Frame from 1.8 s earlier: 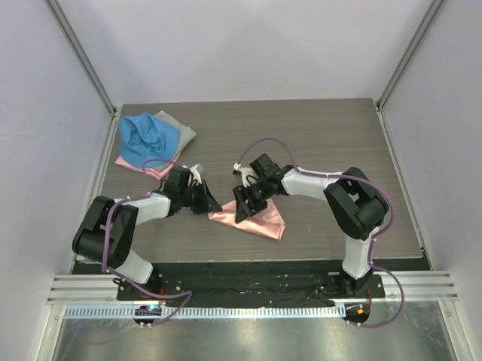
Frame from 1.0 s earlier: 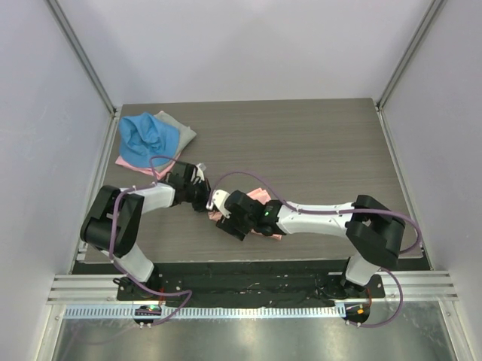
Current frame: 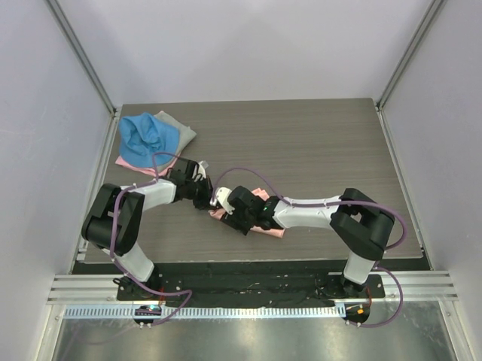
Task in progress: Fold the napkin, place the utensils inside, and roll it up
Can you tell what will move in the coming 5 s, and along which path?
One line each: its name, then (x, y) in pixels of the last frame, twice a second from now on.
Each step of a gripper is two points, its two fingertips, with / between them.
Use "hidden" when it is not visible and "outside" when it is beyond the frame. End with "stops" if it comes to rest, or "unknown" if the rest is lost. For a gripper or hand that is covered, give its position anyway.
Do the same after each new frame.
pink satin napkin: (253, 215) (252, 216) (250, 217) (249, 218) (250, 218) (252, 219) (252, 219) (250, 218) (248, 220) (242, 226) (243, 226)
robot's left gripper: (223, 207)/(223, 207) (206, 197)/(219, 191) (201, 202)/(214, 196) (208, 203)/(218, 197) (216, 205)/(221, 202) (221, 204)/(221, 204) (220, 205)/(221, 205) (220, 208)/(220, 208) (215, 208)/(225, 201) (200, 202)/(213, 194) (208, 207)/(218, 201)
robot's right gripper: (238, 225)/(245, 212) (238, 224)/(243, 217) (234, 223)/(238, 219) (233, 222)/(237, 221) (234, 222)/(238, 221) (236, 216)/(245, 213) (231, 225)/(240, 210) (233, 228)/(241, 212) (237, 224)/(240, 219) (232, 231)/(233, 228) (234, 229)/(235, 229)

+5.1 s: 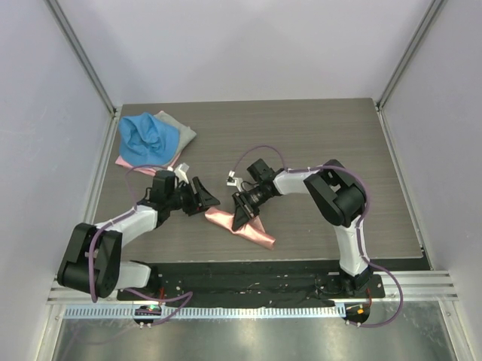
robot's left gripper: (210, 207)/(219, 202) (219, 208)/(220, 208) (221, 208)/(221, 208) (222, 209)/(222, 209) (222, 209)/(222, 209) (210, 200)/(220, 192) (203, 205)/(213, 198) (205, 209)/(214, 203) (213, 214)/(214, 213) (215, 208)/(216, 208) (216, 207)/(217, 207)
robot's right gripper: (234, 229)/(235, 229) (234, 227)/(237, 226) (231, 213)/(242, 200) (231, 230)/(239, 212) (237, 229)/(244, 213) (235, 226)/(240, 218) (225, 233)/(228, 230) (227, 230)/(230, 230) (229, 227)/(233, 227) (237, 212)/(249, 201) (230, 227)/(240, 208)

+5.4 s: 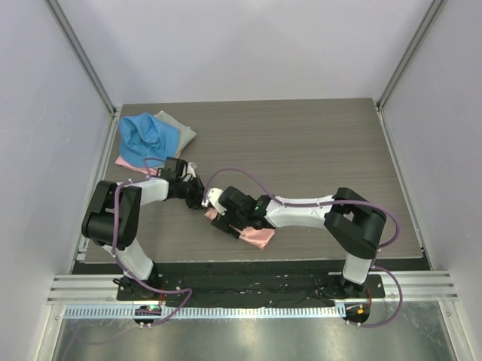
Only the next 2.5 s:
pink satin napkin: (240, 227) (247, 216) (273, 194) (276, 192) (279, 191) (280, 190)
robot's left gripper: (217, 206)/(217, 206) (212, 195)/(222, 186) (180, 167)/(196, 153) (171, 162)/(190, 150) (163, 159)/(184, 149) (157, 168)/(179, 159)
robot's right gripper: (230, 229)/(239, 210) (235, 217)/(242, 209) (268, 190)/(277, 187) (270, 187)/(287, 184) (293, 161)/(314, 161) (314, 158)/(336, 161)

